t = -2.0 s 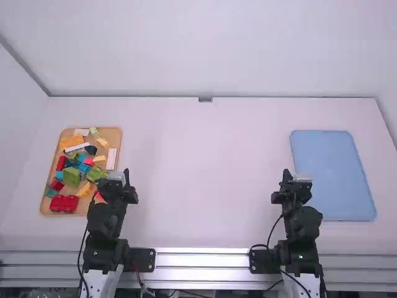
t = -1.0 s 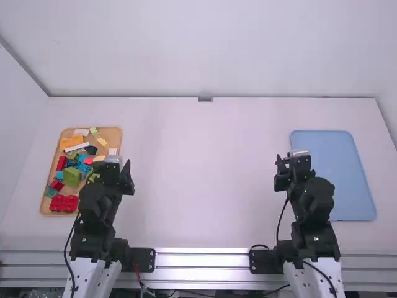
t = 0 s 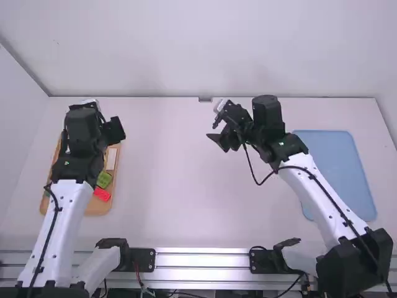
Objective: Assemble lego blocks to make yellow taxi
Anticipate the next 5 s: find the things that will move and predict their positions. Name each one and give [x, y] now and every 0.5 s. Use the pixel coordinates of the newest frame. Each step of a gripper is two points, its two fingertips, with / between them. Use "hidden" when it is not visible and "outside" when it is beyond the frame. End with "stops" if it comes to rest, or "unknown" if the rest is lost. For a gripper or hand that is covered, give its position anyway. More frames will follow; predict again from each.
long white brick: hidden hidden [77, 147] [77, 147] hidden [77, 147] [77, 147] [77, 147] [77, 149] [78, 151] [79, 156]
dark blue rounded brick: hidden hidden [91, 150] [91, 150] [91, 150] [91, 150] [91, 150] [91, 150] [91, 152] [91, 154] [92, 158]
robot's left gripper: [91, 127]/[116, 120] [59, 129]/[86, 114] [49, 160]/[72, 137] [49, 160]/[72, 139] [63, 141]/[89, 126] [56, 128]/[81, 116] [60, 142]/[80, 127] [71, 143]/[73, 122] [78, 145]/[74, 125] [76, 150]/[72, 131] [78, 153]/[74, 134]
robot's right gripper: [208, 134]/[222, 114] [186, 136]/[194, 109] [180, 139]/[186, 111] [181, 138]/[187, 110] [182, 139]/[188, 111] stops

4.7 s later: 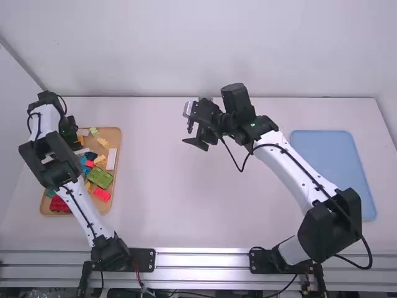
yellow wheeled car base: [73, 143] [73, 147] [73, 150] [74, 151] [74, 151] [74, 151] [73, 151] [73, 151] [69, 142] [109, 154] [161, 173]
long white brick: [78, 152] [80, 158] stops
green wheeled car base: [100, 178] [100, 184] stops
red rectangular brick: [102, 194] [99, 201] [98, 204] [98, 204] [98, 204] [98, 204] [98, 204] [98, 204] [98, 204] hidden hidden
robot's left gripper: [76, 150]/[72, 131] [79, 155]/[75, 137] [78, 156]/[77, 137] [70, 157]/[81, 138] [72, 160]/[83, 145] [72, 159]/[84, 145] [73, 157]/[84, 144] [74, 156]/[82, 147] [63, 144]/[74, 135] [128, 150]/[141, 151] [186, 172]/[191, 184]
robot's right gripper: [184, 140]/[190, 111] [184, 140]/[190, 113] [184, 140]/[190, 113] [184, 141]/[190, 113] [184, 141]/[190, 113] [184, 142]/[190, 114] [185, 144]/[191, 116] [186, 143]/[192, 116] [191, 139]/[198, 112] [195, 143]/[202, 117] [216, 159]/[217, 131]

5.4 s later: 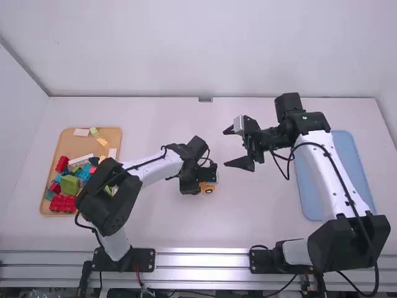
robot's left gripper: [195, 179]/[196, 192] [191, 177]/[190, 201] [179, 162]/[183, 185] [117, 139]/[142, 146] [81, 171]/[98, 149] [66, 183]/[80, 158] [83, 150]/[103, 132] [98, 148]/[110, 138] [102, 149]/[109, 143] [104, 148]/[107, 145] [101, 149]/[105, 146]
robot's right gripper: [225, 163]/[224, 134] [220, 152]/[222, 123] [204, 145]/[207, 115] [187, 145]/[190, 116] [182, 144]/[186, 116] [182, 144]/[186, 116] [182, 144]/[186, 116] [183, 144]/[187, 115] [183, 144]/[187, 115] [183, 144]/[187, 116] [184, 146]/[188, 118]

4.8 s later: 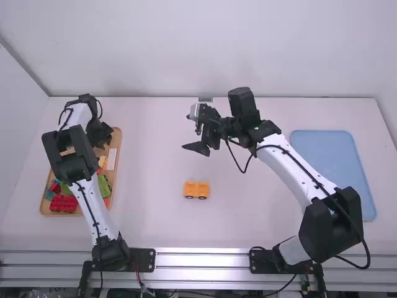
light yellow sloped brick: [104, 143] hidden [171, 133] [179, 135] [193, 131] [199, 130] [202, 131] [206, 132] hidden hidden [229, 183]
robot's left gripper: [104, 148]/[107, 145] [90, 137]/[94, 135] [150, 126]/[155, 127] [176, 139]/[181, 142] [190, 135]/[195, 139] [199, 135]/[203, 138] [200, 136]/[204, 140] [197, 134]/[208, 142] [184, 129]/[205, 143] [145, 116]/[168, 123] [146, 118]/[167, 125]
robot's right gripper: [184, 146]/[187, 118] [185, 142]/[191, 115] [200, 133]/[208, 110] [209, 144]/[212, 120] [199, 140]/[203, 128] [198, 136]/[204, 126] [197, 134]/[202, 127] [197, 133]/[200, 128] [219, 140]/[224, 137] [225, 170]/[232, 168] [228, 178]/[234, 181]

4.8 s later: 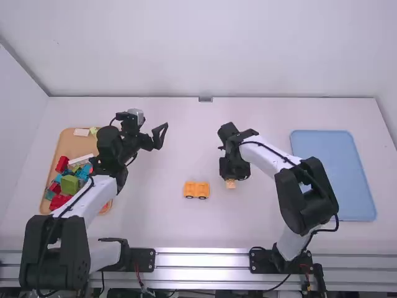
robot's left gripper: [145, 118]/[167, 125] [146, 120]/[167, 126] [146, 120]/[168, 127] [146, 121]/[168, 127] [146, 121]/[168, 127] [147, 121]/[168, 127] [147, 125]/[168, 132] [148, 131]/[169, 141] [177, 157]/[181, 184] [191, 162]/[191, 188] [192, 164]/[192, 190]
robot's right gripper: [226, 178]/[233, 178] [230, 185]/[235, 190] [227, 182]/[229, 188] [229, 183]/[231, 190] [226, 176]/[233, 199] [233, 171]/[244, 192] [244, 128]/[269, 125] [237, 155]/[241, 133] [235, 177]/[233, 152] [227, 194]/[224, 176] [227, 189]/[226, 178]

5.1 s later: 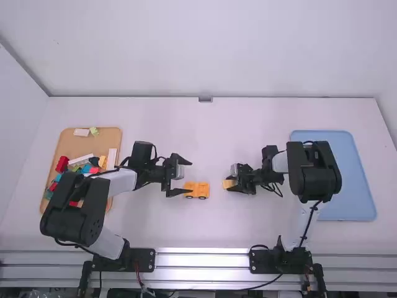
yellow wheeled car base: [196, 190] [196, 190] [196, 190] [198, 188] [200, 186] [202, 183] stops
light yellow sloped brick: [228, 184] [223, 182] [219, 180] [215, 180] [212, 180] [208, 180] [208, 179] [208, 180] stops
robot's left gripper: [192, 165]/[192, 190] [199, 176]/[197, 201] [199, 178]/[197, 202] [199, 181]/[198, 195] [200, 177]/[200, 191] [204, 175]/[204, 189] stops
robot's right gripper: [227, 189]/[227, 180] [228, 184]/[226, 177] [220, 182]/[218, 176] [217, 175]/[216, 168] [206, 180]/[206, 173] [209, 183]/[209, 177] [208, 180]/[208, 174] [208, 182]/[208, 176] [211, 176]/[211, 175] [205, 180]/[205, 180] [207, 180]/[207, 180]

